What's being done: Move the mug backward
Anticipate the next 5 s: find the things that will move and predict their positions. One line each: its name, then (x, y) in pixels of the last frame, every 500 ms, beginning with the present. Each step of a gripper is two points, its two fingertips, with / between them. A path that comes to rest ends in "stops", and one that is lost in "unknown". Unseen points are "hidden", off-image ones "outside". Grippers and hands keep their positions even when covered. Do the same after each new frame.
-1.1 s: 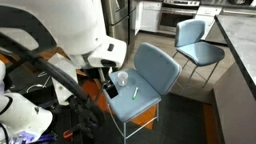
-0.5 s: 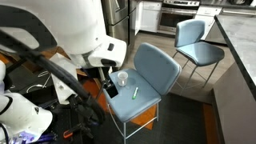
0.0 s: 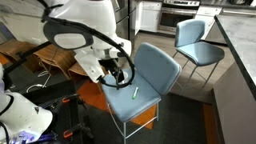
white mug: (122, 79) (122, 79) (122, 79) (122, 79) (122, 79) (122, 79) (124, 78) (127, 77) (131, 76) (134, 76) (135, 76)
gripper: (119, 82)/(108, 71) (128, 79)/(119, 72) (133, 78)/(123, 73) (130, 79)/(121, 75) (129, 81)/(122, 78) (127, 81)/(125, 80) (129, 79)/(128, 79) (133, 76)/(132, 75) (136, 76)/(135, 76) (140, 76)/(139, 76) (143, 77)/(139, 76)

